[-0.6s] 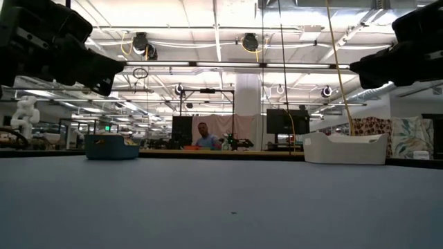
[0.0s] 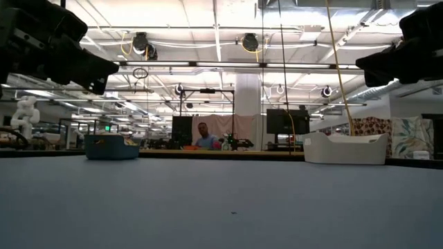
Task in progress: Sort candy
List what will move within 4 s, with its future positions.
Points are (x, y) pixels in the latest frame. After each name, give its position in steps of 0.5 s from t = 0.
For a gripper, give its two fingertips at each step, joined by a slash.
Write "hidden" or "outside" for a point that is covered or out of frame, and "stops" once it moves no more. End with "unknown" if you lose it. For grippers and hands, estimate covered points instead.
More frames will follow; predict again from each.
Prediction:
robot's left gripper: (116, 67)/(116, 67) (108, 64)/(108, 64) (101, 56)/(101, 56) (101, 52)/(100, 52) stops

